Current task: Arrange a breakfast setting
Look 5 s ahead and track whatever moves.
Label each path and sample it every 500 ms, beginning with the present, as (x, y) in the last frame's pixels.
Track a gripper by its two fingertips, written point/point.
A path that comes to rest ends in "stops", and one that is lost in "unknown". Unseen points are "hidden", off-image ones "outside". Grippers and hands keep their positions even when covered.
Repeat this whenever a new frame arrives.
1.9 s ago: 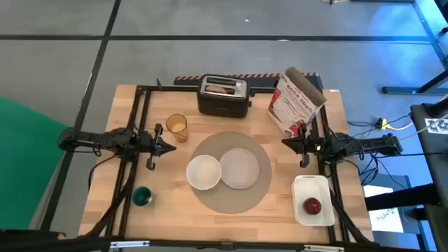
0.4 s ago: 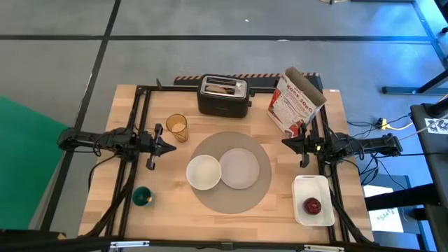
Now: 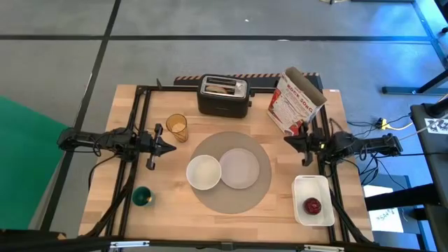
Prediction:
red and white cereal box: (295, 103) (302, 101) (297, 104) (296, 104) (296, 104) (296, 104) (296, 105) (297, 107) (297, 110) stops
robot's left gripper: (177, 149)/(177, 149) (177, 143)/(177, 143) (168, 130)/(168, 130) (166, 119)/(166, 119) (194, 113)/(195, 115) (207, 107)/(211, 117) (206, 111)/(210, 120) (214, 98)/(219, 112) (229, 104)/(231, 118) (255, 98)/(257, 112) (263, 102)/(264, 115)
robot's right gripper: (284, 139)/(284, 139) (294, 120)/(294, 120) (294, 105)/(294, 105) (309, 87)/(313, 82) (304, 98)/(313, 92) (297, 96)/(306, 91) (295, 99)/(295, 99) (305, 85)/(305, 85) (318, 90)/(323, 86) (320, 95)/(330, 87) (312, 92)/(322, 81)

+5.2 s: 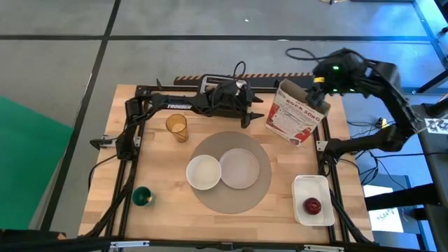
red and white cereal box: (298, 113) (298, 113) (298, 113) (298, 113) (296, 114) (287, 119) (282, 121) (275, 111) (269, 101) (242, 73) (234, 74)
robot's left gripper: (263, 102)/(264, 115) (262, 98)/(264, 112) (262, 98)/(263, 111) (262, 98)/(263, 111) (263, 101)/(263, 114) (265, 105)/(264, 118) (267, 117)/(265, 131) (266, 121)/(265, 124) (255, 108)/(254, 112) (224, 79)/(224, 83) (216, 82)/(216, 86)
robot's right gripper: (306, 91)/(315, 82) (300, 88)/(306, 82) (302, 86)/(304, 83) (299, 88)/(305, 82) (298, 98)/(298, 98) (283, 108)/(283, 108) (276, 108)/(276, 108) (276, 100)/(277, 97) (311, 86)/(316, 77) (277, 98)/(279, 85) (257, 94)/(261, 81)

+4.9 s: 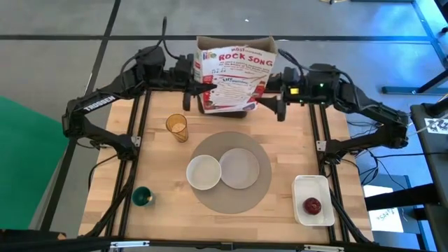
red and white cereal box: (234, 74) (234, 74) (232, 79) (236, 76) (251, 72) (247, 75) (242, 77) (223, 89) (201, 104) (181, 120) (183, 129)
robot's left gripper: (217, 84)/(217, 88) (216, 80)/(216, 84) (216, 87)/(215, 91) (216, 84)/(215, 92) (216, 85)/(212, 104) (224, 94)/(222, 112) (219, 95)/(218, 110) (184, 97)/(184, 112) (162, 100)/(160, 116) (158, 101)/(155, 116) (162, 106)/(157, 119)
robot's right gripper: (255, 97)/(259, 84) (267, 93)/(271, 79) (246, 107)/(247, 93) (244, 105)/(244, 99) (254, 99)/(254, 92) (253, 99)/(252, 92) (253, 99)/(252, 90) (280, 76)/(285, 61) (276, 74)/(283, 61) (267, 78)/(274, 68) (262, 92)/(271, 83)

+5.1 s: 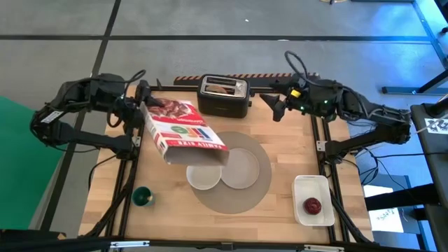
red and white cereal box: (183, 131) (184, 125) (189, 122) (189, 123) (189, 125) (189, 127) (188, 130) stops
robot's left gripper: (164, 107)/(158, 119) (164, 100)/(158, 111) (168, 97)/(162, 107) (172, 97)/(165, 107) (173, 98)/(165, 107) (174, 101)/(165, 108) (176, 105)/(167, 110) (177, 107)/(167, 110) (178, 105)/(169, 108) stops
robot's right gripper: (260, 94)/(269, 85) (246, 115)/(255, 105) (228, 130)/(235, 120) (220, 135)/(228, 125) (216, 139)/(224, 129) (213, 145)/(220, 134) (212, 149)/(219, 139) (210, 153)/(217, 143) stops

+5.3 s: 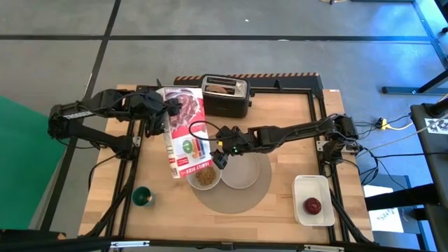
robot's right gripper: (210, 153)/(217, 143) (210, 152)/(217, 142) (209, 153)/(217, 143) (210, 151)/(217, 141) (221, 159)/(227, 147) (219, 171)/(226, 161) (216, 162)/(223, 156) (214, 159)/(220, 153) (212, 159)/(218, 153) (213, 157)/(217, 152) (210, 154)/(213, 146)

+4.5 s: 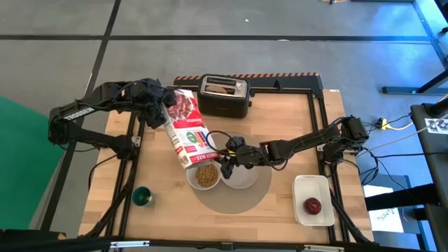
red and white cereal box: (189, 128) (189, 129) (188, 130) (189, 129) (191, 128) (193, 123) (199, 119) (207, 105) (213, 72) (211, 55) (209, 42)
robot's left gripper: (176, 104)/(166, 110) (175, 105)/(165, 112) (174, 107)/(165, 113) (174, 107)/(165, 114) (174, 103)/(166, 111) (176, 100)/(169, 110) (177, 99)/(171, 110) (182, 90)/(178, 103) (185, 72)/(184, 86) (182, 54)/(183, 69) (180, 50)/(182, 65)
robot's right gripper: (213, 157)/(217, 152) (210, 154)/(213, 146) (210, 153)/(212, 148) (209, 150)/(210, 149) (207, 148)/(209, 144) (205, 133)/(209, 126) (221, 104)/(228, 96) (255, 82)/(262, 75) (279, 68)/(285, 61) (271, 74)/(274, 63) (249, 69)/(251, 55)

